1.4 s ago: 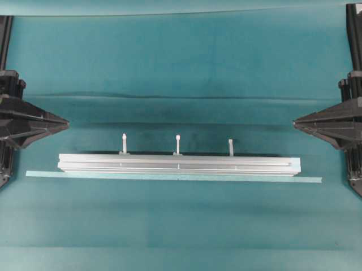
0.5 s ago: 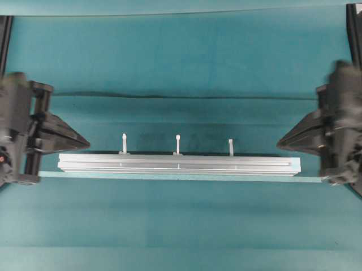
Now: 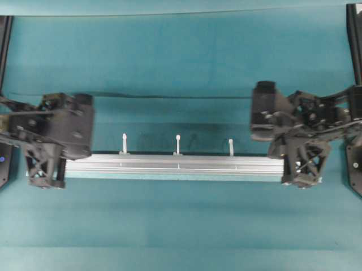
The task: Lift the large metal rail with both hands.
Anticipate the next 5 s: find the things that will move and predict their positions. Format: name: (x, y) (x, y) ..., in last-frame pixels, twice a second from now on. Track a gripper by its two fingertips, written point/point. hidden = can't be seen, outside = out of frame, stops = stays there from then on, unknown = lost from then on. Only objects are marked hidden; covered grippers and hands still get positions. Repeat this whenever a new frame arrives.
long aluminium rail: (179, 164) (179, 164) (179, 164) (179, 164) (179, 164) (179, 164) (179, 164) (179, 164) (179, 164) (178, 159) (178, 153)
left gripper: (83, 139)/(78, 168) (91, 140)/(87, 171) (100, 141)/(97, 174) (108, 143)/(106, 177) (116, 147)/(114, 177) (118, 149)/(117, 178) (119, 151)/(118, 176) (121, 158)/(120, 172) (121, 158)/(120, 172) (115, 152)/(114, 168) (110, 146)/(108, 163)
right gripper: (270, 141)/(273, 161) (264, 141)/(266, 166) (258, 141)/(259, 171) (251, 142)/(252, 176) (247, 147)/(248, 179) (245, 150)/(247, 181) (245, 153)/(245, 179) (245, 159)/(245, 174) (246, 159)/(246, 174) (252, 154)/(252, 170) (259, 148)/(259, 166)

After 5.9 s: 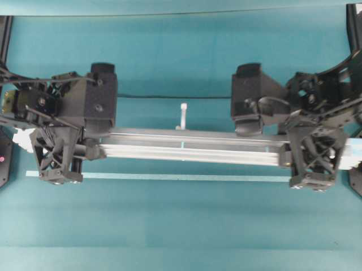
long aluminium rail: (184, 146) (189, 140) (190, 133) (190, 129) (188, 129) (190, 131) (191, 142) (187, 155) (180, 159) (180, 161) (179, 163)
left gripper: (106, 135)/(105, 155) (105, 125)/(104, 148) (101, 118)/(100, 143) (99, 114)/(97, 139) (100, 115)/(99, 141) (103, 117)/(101, 143) (111, 128)/(109, 150) (120, 146)/(119, 164) (120, 151)/(120, 168) (122, 154)/(122, 169) (123, 156)/(123, 171)
right gripper: (279, 142)/(279, 163) (291, 137)/(289, 160) (298, 132)/(296, 158) (303, 127)/(301, 154) (301, 125)/(300, 153) (299, 129)/(297, 156) (288, 138)/(287, 161) (266, 150)/(265, 168) (251, 154)/(250, 171) (248, 156)/(247, 171) (244, 158)/(244, 172)

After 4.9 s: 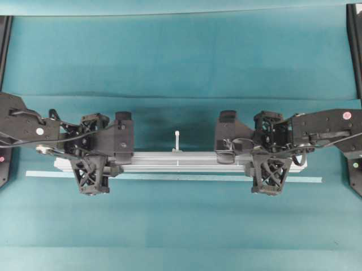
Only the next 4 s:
left gripper: (123, 156)/(123, 171) (124, 158)/(123, 172) (125, 158)/(124, 172) (125, 158)/(124, 172) (122, 154)/(121, 175) (114, 144)/(112, 177) (104, 136)/(102, 172) (92, 129)/(90, 164) (85, 122)/(80, 160)
right gripper: (245, 157)/(245, 172) (242, 159)/(242, 173) (242, 159)/(242, 173) (242, 159)/(242, 173) (242, 155)/(242, 176) (243, 144)/(244, 177) (245, 132)/(246, 168) (261, 118)/(260, 155) (279, 103)/(281, 143)

